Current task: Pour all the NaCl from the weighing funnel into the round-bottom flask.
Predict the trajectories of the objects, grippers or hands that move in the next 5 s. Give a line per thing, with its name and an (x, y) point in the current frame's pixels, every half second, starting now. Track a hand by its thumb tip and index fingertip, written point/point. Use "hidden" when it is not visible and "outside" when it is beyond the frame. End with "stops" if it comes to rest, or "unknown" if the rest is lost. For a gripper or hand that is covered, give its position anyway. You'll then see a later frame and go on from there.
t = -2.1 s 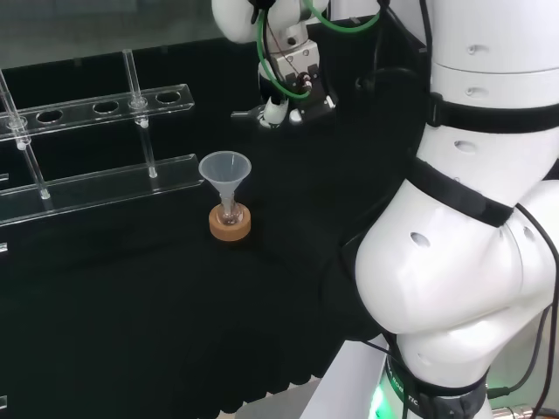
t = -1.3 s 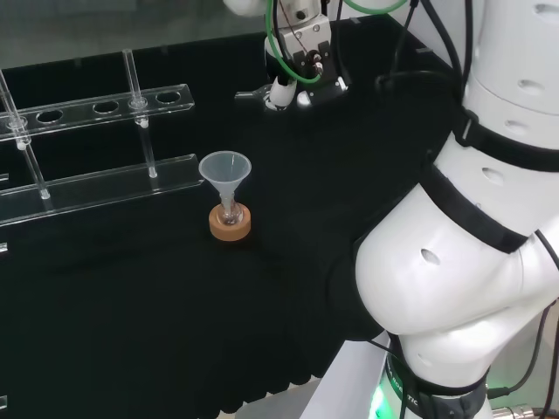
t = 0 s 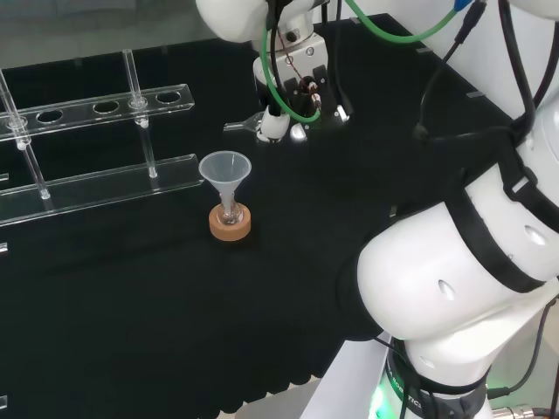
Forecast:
clear glass weighing funnel: (253, 124) (253, 135) (254, 139) (255, 143) stops
white and black robot hand: (266, 139)/(277, 126) (266, 150)/(277, 135) (266, 153)/(275, 138) (266, 156)/(273, 141) (265, 158)/(272, 142) (265, 159)/(270, 142) stops

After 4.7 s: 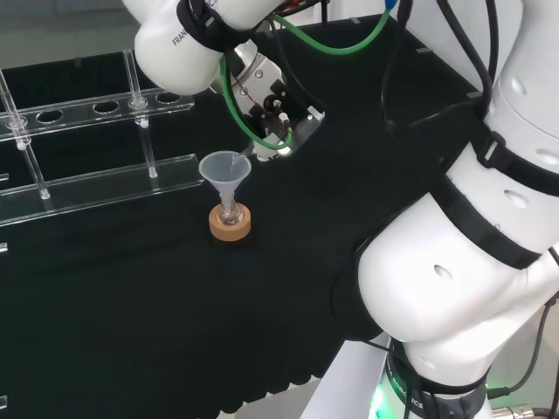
white and black robot hand: (265, 158)/(269, 142) (261, 159)/(266, 143) (261, 159)/(266, 144) (261, 159)/(265, 144) (260, 159)/(264, 144) (256, 158)/(261, 143) (251, 155)/(257, 140) (251, 150)/(256, 136) (249, 149)/(254, 136) (246, 153)/(251, 141) (242, 158)/(247, 146)

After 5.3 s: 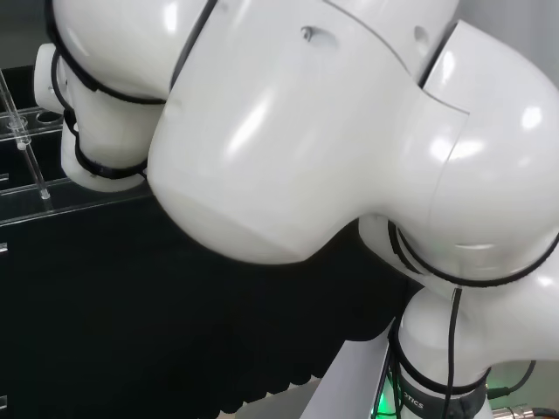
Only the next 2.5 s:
white and black robot hand: (240, 161)/(245, 148) (239, 164)/(244, 151) (241, 161)/(246, 149) (248, 150)/(253, 138) (259, 132)/(266, 120) (274, 104)/(281, 92)

